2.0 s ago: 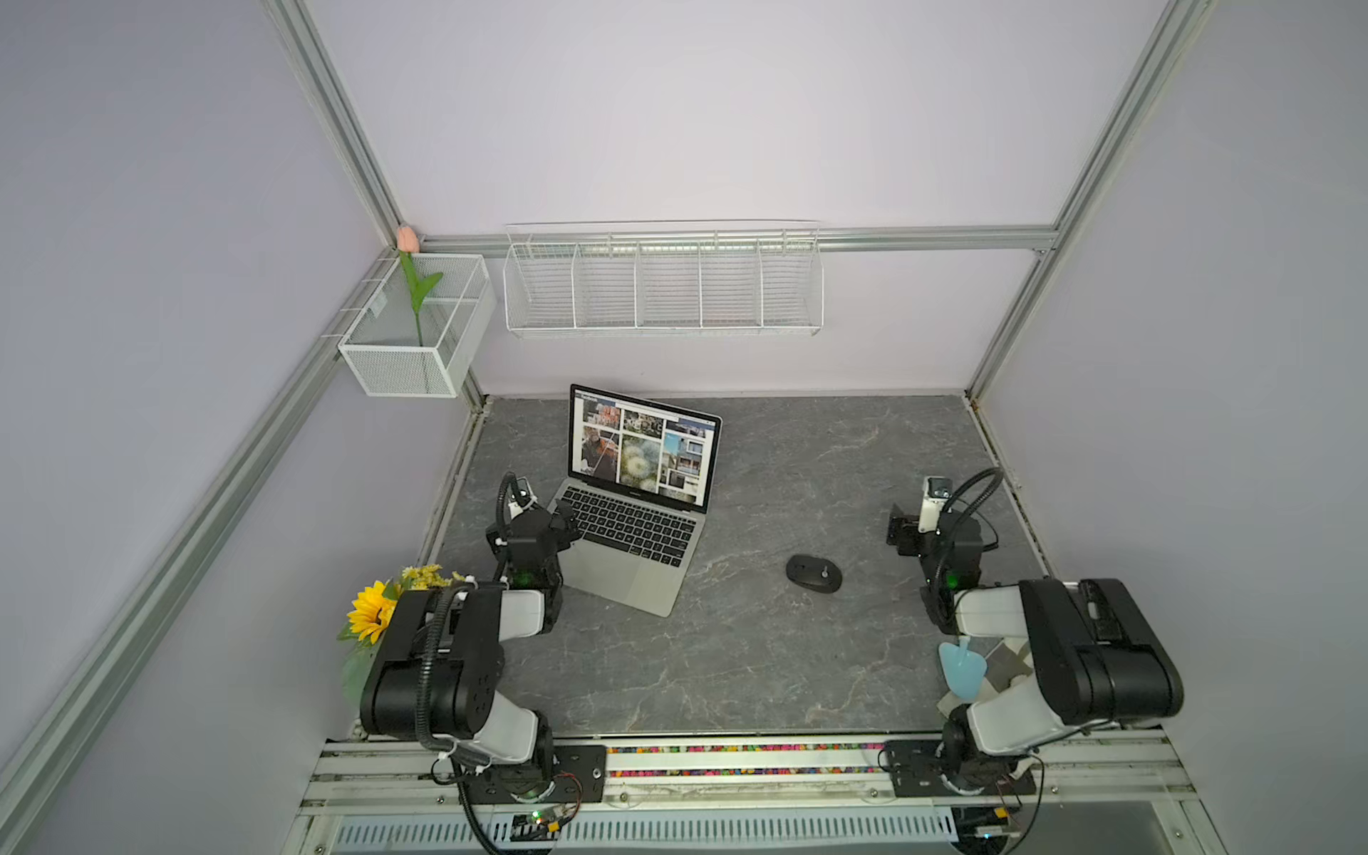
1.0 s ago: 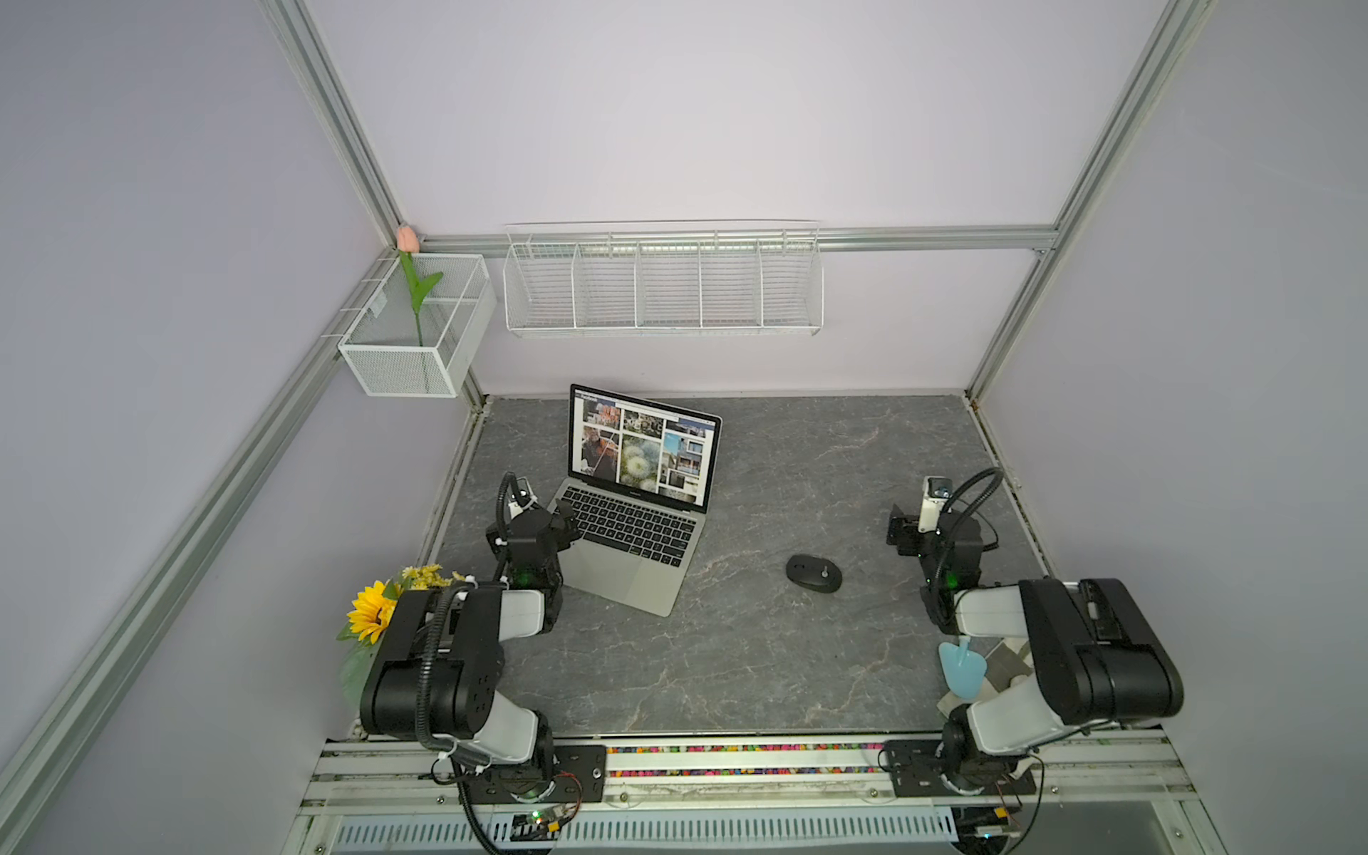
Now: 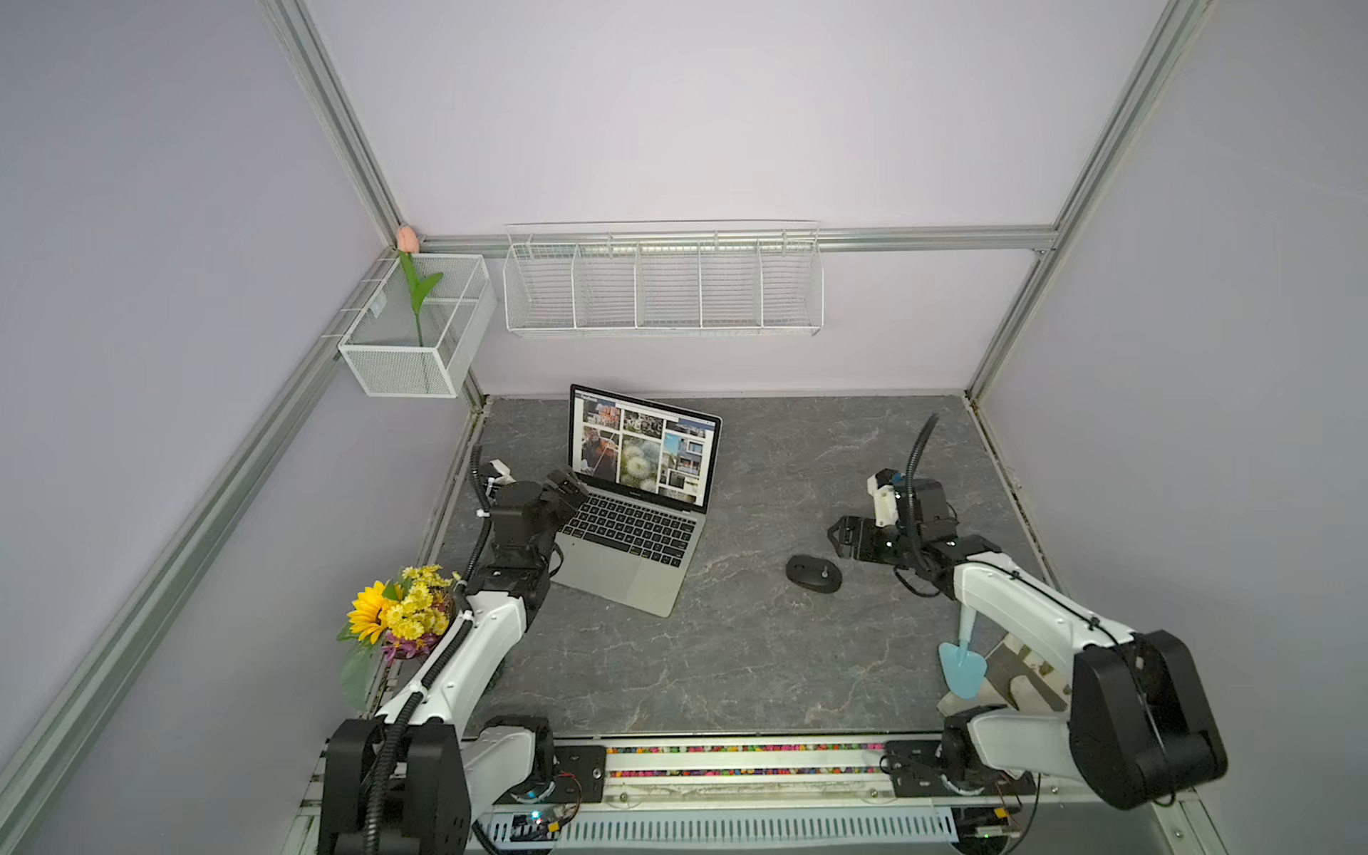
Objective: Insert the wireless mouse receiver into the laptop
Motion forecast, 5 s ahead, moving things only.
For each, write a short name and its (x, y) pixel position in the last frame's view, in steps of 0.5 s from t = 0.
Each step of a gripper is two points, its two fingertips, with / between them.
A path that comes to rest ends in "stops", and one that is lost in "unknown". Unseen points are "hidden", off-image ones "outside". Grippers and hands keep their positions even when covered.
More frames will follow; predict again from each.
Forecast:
black wireless mouse: (814, 573) (814, 573) (814, 573) (814, 574) (810, 557) (813, 483) (812, 522) (803, 540) (811, 528) (821, 488) (789, 451)
robot's left gripper: (528, 503)/(566, 468) (574, 518)/(605, 485) (606, 511)/(639, 487) (617, 512)/(653, 492) (650, 451)/(689, 455) (737, 396)/(766, 467) (785, 511)/(776, 542) (796, 546)/(789, 561) (805, 535)/(801, 547) (806, 481)/(809, 492) (767, 447)/(774, 452)
robot's right gripper: (830, 532)/(869, 537) (785, 560)/(821, 557) (782, 601)/(823, 587) (789, 599)/(816, 585) (789, 590)/(815, 576) (810, 508)/(827, 478) (822, 557)/(826, 519) (811, 580)/(810, 542) (816, 570)/(820, 526) (869, 481)/(913, 443) (824, 495)/(864, 461)

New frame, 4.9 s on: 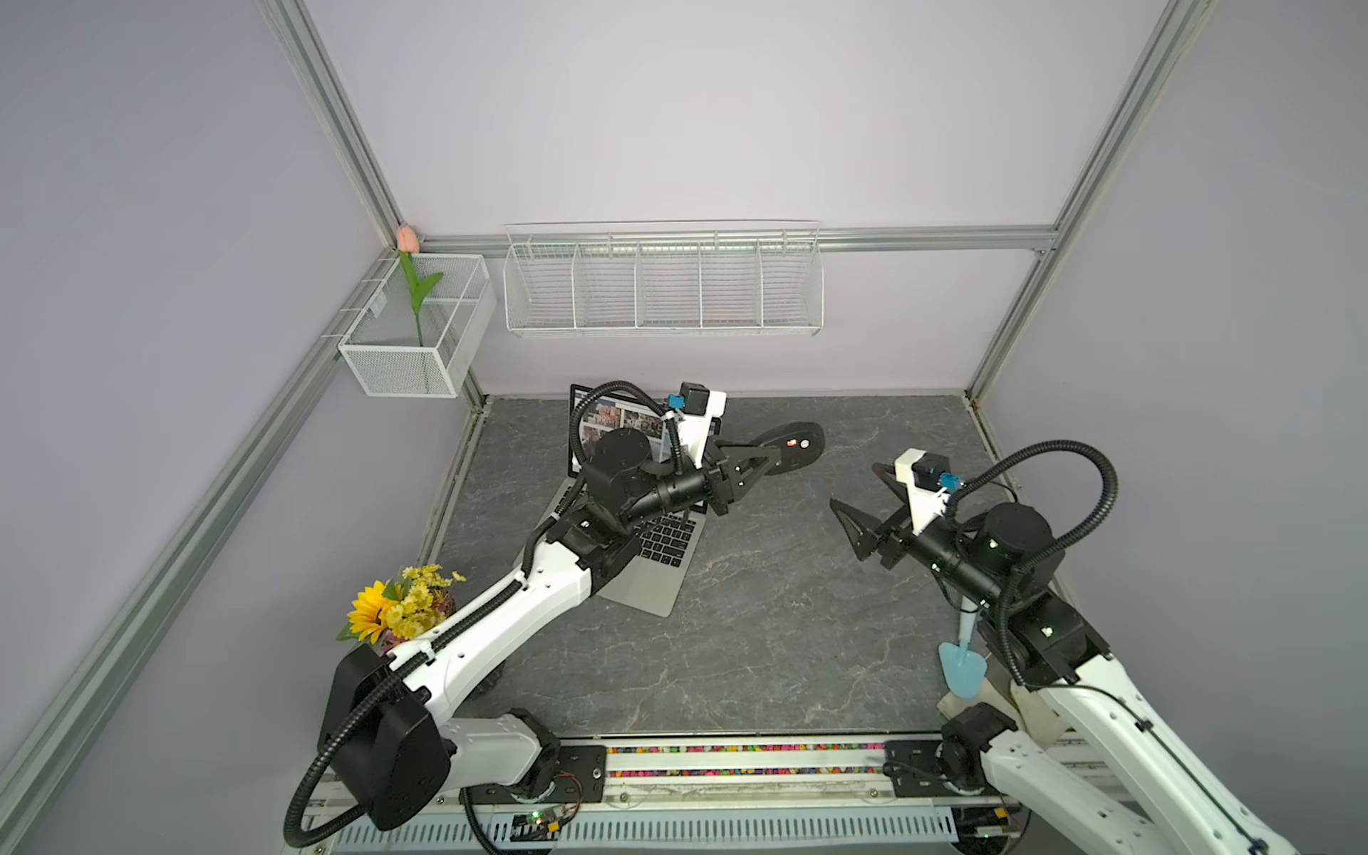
black wireless mouse: (789, 447) (789, 468) (789, 470) (789, 464) (777, 465) (765, 466) (726, 475) (721, 471) (728, 450) (737, 435) (740, 437)
black battery cover: (808, 442) (808, 464) (808, 466) (810, 462) (818, 463) (825, 464) (845, 562) (851, 584) stops
robot's left gripper: (769, 445)/(775, 450) (771, 465)/(776, 471) (770, 467)/(775, 474) (768, 463)/(773, 471) (765, 470)/(770, 478) (746, 464)/(753, 470) (710, 472)/(718, 476) (707, 471)/(714, 475) (723, 462)/(732, 469) (725, 433)/(735, 440) (736, 436)/(746, 444)
robot's right gripper: (831, 500)/(872, 468) (812, 484)/(851, 443) (800, 482)/(827, 447) (797, 477)/(811, 458) (809, 478)/(816, 469) (827, 470)/(830, 467) (851, 551)/(854, 551) (842, 588)/(855, 584) (802, 464)/(842, 475) (767, 406)/(781, 430) (744, 395)/(756, 419)

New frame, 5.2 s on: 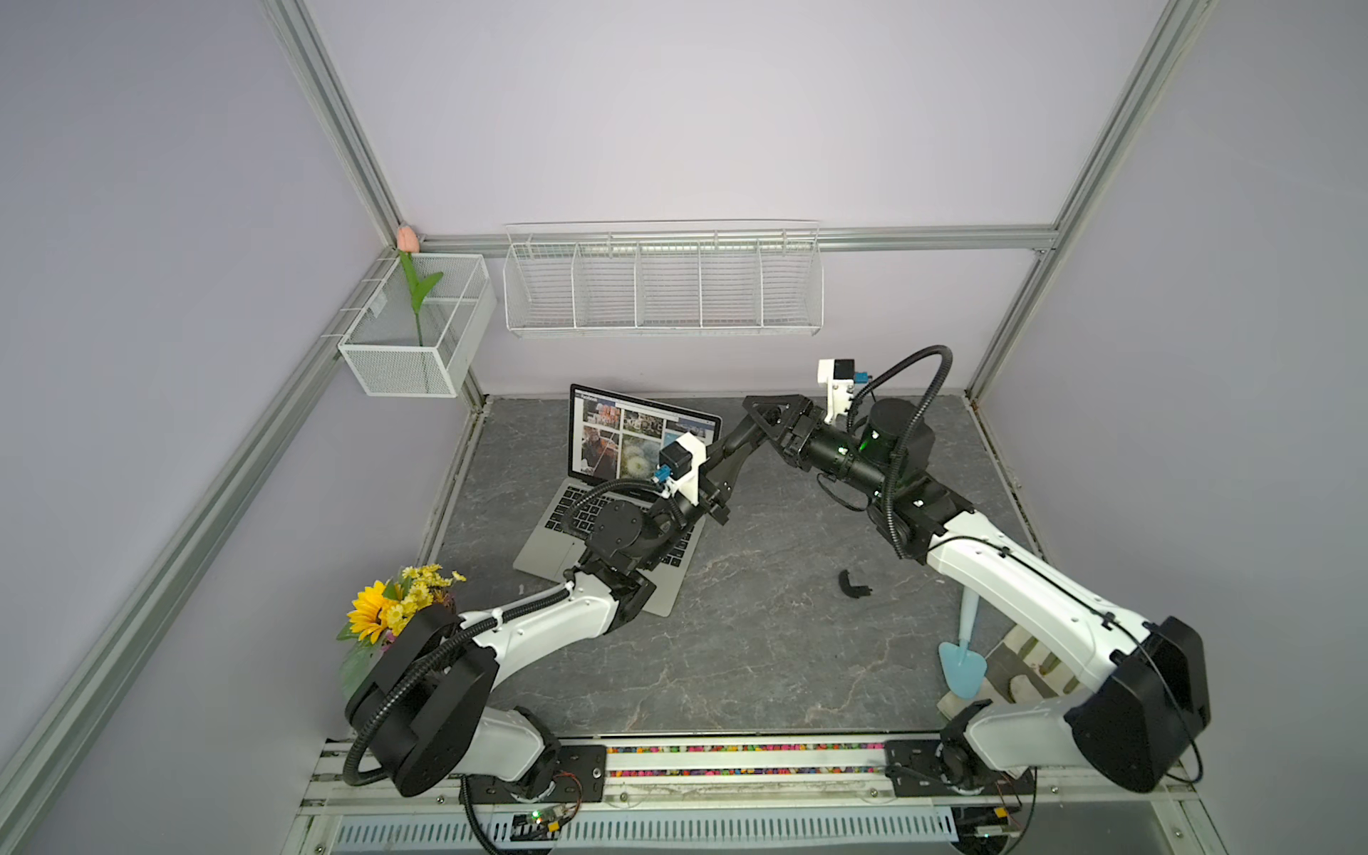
black wireless mouse: (742, 438) (752, 438) (761, 445) (759, 443) (759, 440) (763, 457) (769, 445) stops
robot's left gripper: (736, 436)/(746, 443) (723, 419)/(772, 456) (742, 431)/(774, 462) (752, 437)/(772, 456) (755, 441)/(768, 453) (753, 455)/(770, 461) (761, 440)/(778, 447) stops
robot's right gripper: (744, 401)/(754, 418) (745, 412)/(766, 410) (740, 441)/(768, 418) (729, 443)/(757, 418) (733, 444)/(773, 415) (830, 445)/(848, 457) (801, 425)/(804, 445) (789, 435)/(790, 450) stops

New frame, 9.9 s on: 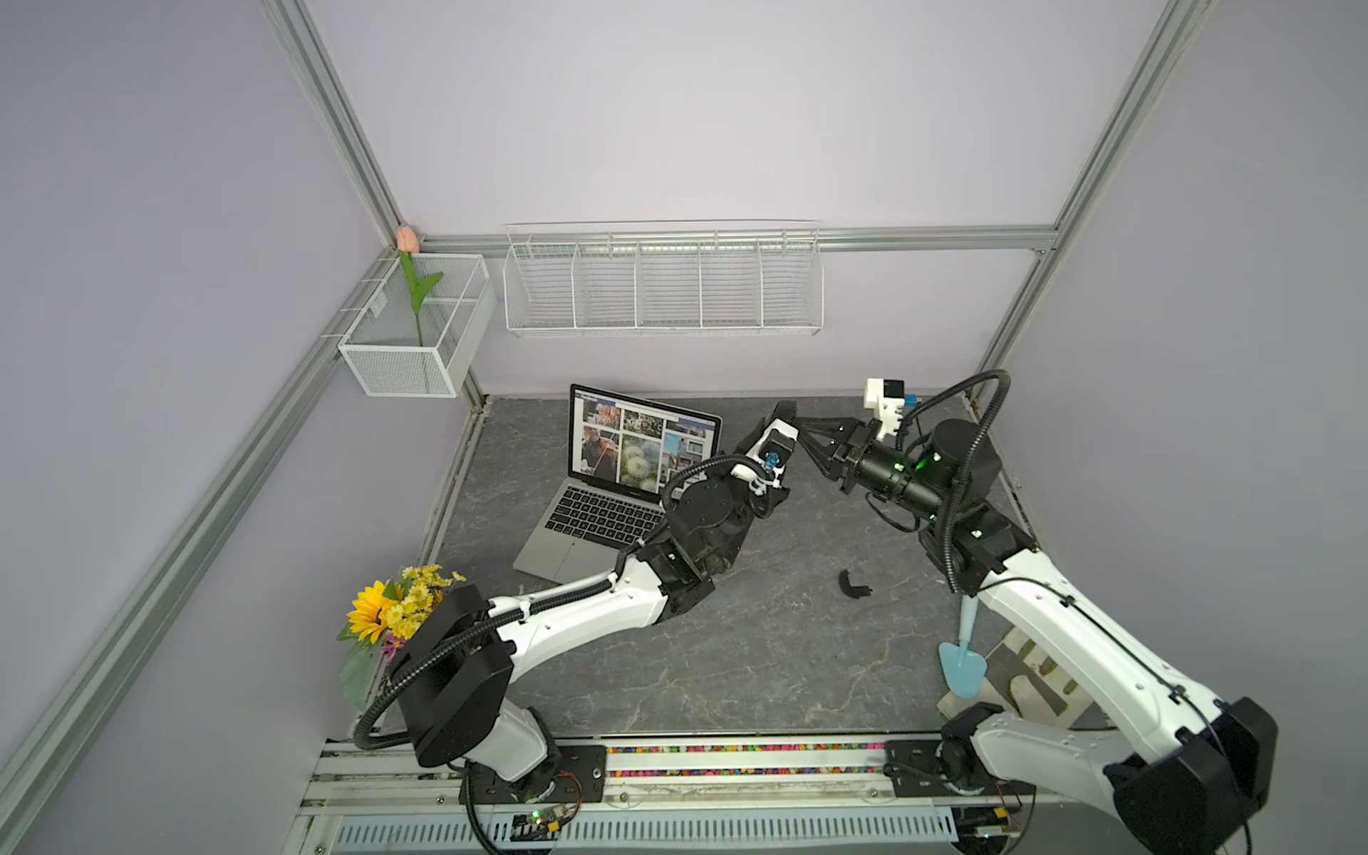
robot's right gripper: (791, 421)/(791, 425) (794, 421)/(794, 423) (801, 428)/(801, 433) (801, 426)/(801, 436) (798, 428)/(800, 439) (811, 452)/(816, 463) (823, 436)/(830, 450) (804, 426)/(810, 440) stops

